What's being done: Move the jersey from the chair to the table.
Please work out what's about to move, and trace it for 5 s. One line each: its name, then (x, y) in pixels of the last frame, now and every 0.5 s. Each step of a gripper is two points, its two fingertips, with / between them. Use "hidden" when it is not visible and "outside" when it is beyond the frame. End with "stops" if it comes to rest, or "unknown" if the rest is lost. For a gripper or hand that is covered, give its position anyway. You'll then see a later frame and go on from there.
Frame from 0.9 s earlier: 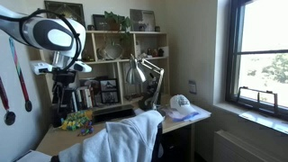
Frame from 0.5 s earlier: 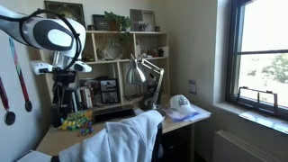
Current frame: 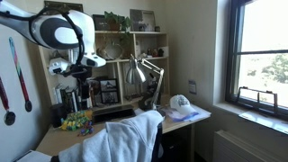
grey jersey: (118, 142) (118, 142) (118, 142) (118, 142) (118, 142) (118, 141) (117, 137) (112, 128) (97, 113) (85, 94) (84, 83)
gripper: (85, 105)/(81, 96) (108, 112)/(107, 102) (106, 128)/(108, 118) (106, 136)/(109, 127) (107, 136)/(108, 131) (107, 131)/(107, 131) (104, 115)/(104, 114) (94, 87)/(94, 87) (82, 53)/(82, 53) (74, 30)/(74, 29) (73, 10)/(73, 10)

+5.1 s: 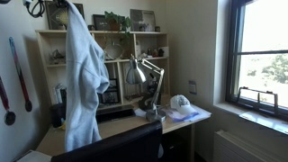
grey jersey: (84, 81) (71, 73) (69, 71) (74, 83) (70, 94) (69, 108) (66, 115) (65, 120) (65, 123) stops
gripper: (71, 8)/(71, 7) (62, 2)/(62, 1) (63, 11)/(63, 10) (65, 30)/(65, 29) (64, 48)/(64, 47) (64, 69)/(65, 69) (62, 88)/(62, 88) (57, 97)/(58, 97) (59, 107)/(59, 106) (55, 104)/(56, 100) (47, 89)/(48, 81)

